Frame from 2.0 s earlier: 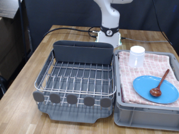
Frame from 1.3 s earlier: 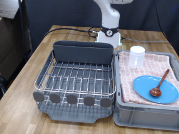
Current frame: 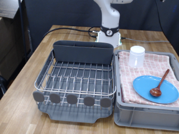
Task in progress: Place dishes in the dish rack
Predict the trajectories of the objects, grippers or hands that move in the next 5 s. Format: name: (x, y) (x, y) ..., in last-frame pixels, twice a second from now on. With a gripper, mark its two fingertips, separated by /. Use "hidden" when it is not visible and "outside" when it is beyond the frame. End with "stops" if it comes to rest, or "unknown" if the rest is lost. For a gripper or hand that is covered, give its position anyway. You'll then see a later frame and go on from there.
gripper: outside/(159, 2) outside/(167, 3) outside/(175, 0) outside (164, 18)/outside (165, 29)/outside (162, 42)/outside (160, 54)/outside (155, 64)/(175, 72) (152, 72)/(172, 79) (149, 77)/(169, 83)

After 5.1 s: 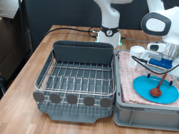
brown wooden spoon: (160, 85) (160, 85) (161, 81) (161, 78) (162, 61) (153, 53) (135, 45) (122, 38) (114, 36) (104, 32) (99, 31)
gripper: (149, 78)/(168, 84) (150, 79)/(164, 85) (155, 81)/(160, 83) (160, 75)/(162, 76) (162, 61)/(164, 61) (155, 53)/(157, 54) (140, 44)/(141, 45) (131, 39)/(132, 40) (117, 36)/(117, 37) (106, 32)/(106, 33) (99, 31)/(99, 32)

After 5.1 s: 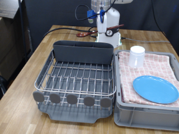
brown wooden spoon: (98, 31) (102, 32) (102, 32) (100, 34) (97, 38) (94, 42) (91, 46) (89, 49) stops
gripper: (100, 32)/(100, 32) (103, 32)/(103, 33) (105, 32)/(105, 33) (101, 32)/(101, 33) (98, 37)/(98, 38) (96, 41)/(96, 42) (96, 40)/(96, 44) (96, 38)/(95, 47) (97, 34)/(96, 42) (98, 29)/(98, 38) (106, 27)/(109, 35)

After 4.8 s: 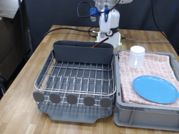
gripper: (101, 28)/(103, 36) (111, 26)/(119, 34) (119, 28)/(132, 35) (126, 30)/(141, 35) (137, 25)/(154, 31) (138, 39)/(156, 44) (136, 56)/(155, 59) (137, 57)/(155, 59) (136, 61)/(155, 63) (137, 67)/(154, 69) (136, 72)/(154, 74)

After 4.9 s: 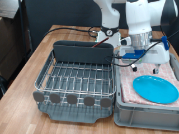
blue oval plate: (156, 90) (156, 90) (157, 90) (157, 90) (160, 91) (162, 91) (158, 87) (153, 78) (149, 68) (148, 55) (143, 52)
gripper: (136, 71)/(154, 73) (137, 75)/(154, 77) (134, 78)/(152, 81) (137, 79)/(152, 80) (142, 79)/(146, 79) (143, 79)/(143, 79) (139, 74)/(139, 74) (135, 63)/(135, 63) (132, 52)/(132, 52) (133, 37)/(133, 37) (129, 33)/(129, 34)

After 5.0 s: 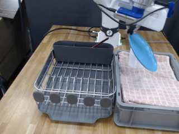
blue oval plate: (143, 52) (113, 44) (88, 39) (78, 39) (60, 37) (52, 39) (50, 46) (52, 55) (55, 60) (58, 63) (59, 65)
gripper: (129, 33)/(129, 34) (102, 24)/(103, 24) (77, 19)/(78, 19) (69, 17)/(69, 17) (52, 16)/(52, 16) (44, 16)/(45, 16) (43, 24)/(43, 24) (45, 34)/(46, 34) (48, 41)/(49, 41) (51, 44)/(51, 44) (53, 47)/(53, 47)

